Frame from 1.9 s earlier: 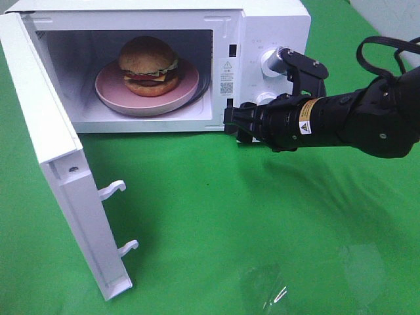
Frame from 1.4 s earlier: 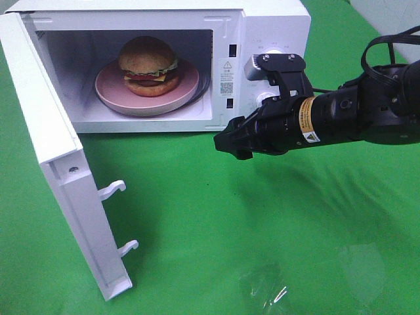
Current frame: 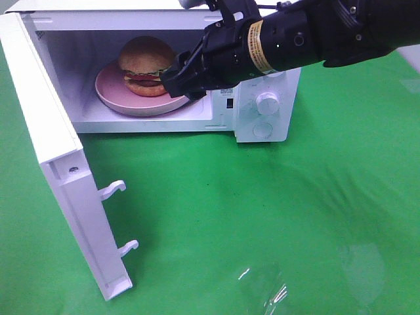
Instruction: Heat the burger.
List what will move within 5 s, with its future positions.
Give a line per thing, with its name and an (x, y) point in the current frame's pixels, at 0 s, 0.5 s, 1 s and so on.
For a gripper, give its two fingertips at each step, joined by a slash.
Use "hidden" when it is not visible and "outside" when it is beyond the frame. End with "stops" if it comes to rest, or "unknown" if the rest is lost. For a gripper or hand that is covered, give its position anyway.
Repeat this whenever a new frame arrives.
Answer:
right gripper: (193, 97)/(188, 89) (193, 97)/(188, 89) (203, 100)/(199, 93) (228, 108)/(224, 101) (269, 122)/(265, 115) (278, 142)/(274, 135) (246, 143)/(244, 135) (210, 139)/(210, 130) (181, 136)/(183, 125) (172, 129)/(175, 114) (167, 120)/(171, 101)

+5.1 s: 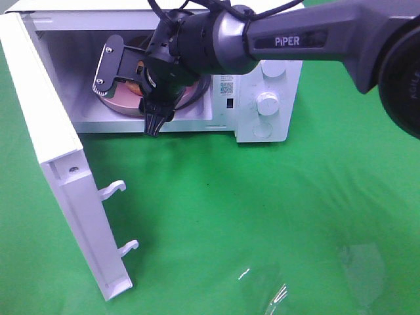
burger: (149, 66) (149, 66) (149, 66) (169, 65) (176, 72) (182, 82) (182, 82) (198, 88) (235, 104) (317, 145) (393, 152)
pink plate: (147, 87) (147, 87) (148, 87) (156, 75) (156, 76) (157, 82) (151, 92) (164, 106) (201, 128) (280, 168) (358, 163)
right gripper: (165, 117)/(171, 98) (161, 120)/(167, 98) (172, 117)/(176, 100) (176, 114)/(178, 102) (178, 114)/(180, 104) (181, 118)/(182, 108) (186, 124)/(185, 114) (209, 134)/(207, 124) (255, 153)/(252, 143) (347, 198)/(344, 187) (409, 198)/(408, 186)

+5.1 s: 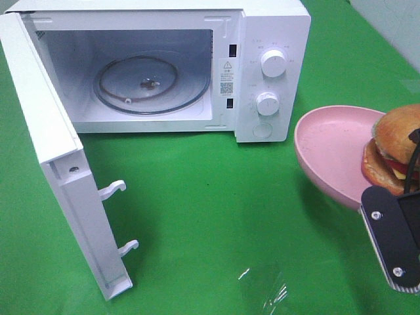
burger: (408, 152) (419, 152) hidden hidden hidden (419, 177) stops
pink plate: (374, 159) (400, 153) (403, 162) (406, 171) (408, 175) stops
right gripper: (419, 196)/(419, 184) (419, 188)/(419, 177) (419, 199)/(419, 187) (419, 209)/(419, 197) (419, 214)/(419, 193) (393, 200)/(396, 177) (413, 176)/(403, 130) outside outside outside outside

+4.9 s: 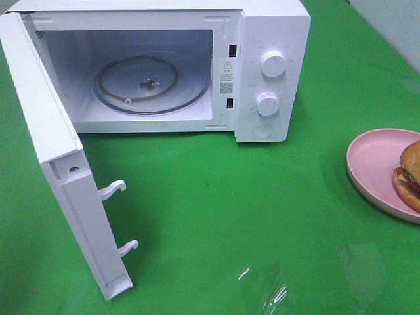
white microwave door: (60, 154) (72, 149) (99, 129) (131, 87) (132, 82) stops
left gripper: outside outside (75, 123)/(74, 132) (133, 104)/(131, 112) (192, 97)/(189, 104) (225, 80)/(222, 87) (197, 83)/(191, 92) (109, 72)/(101, 82) outside outside outside

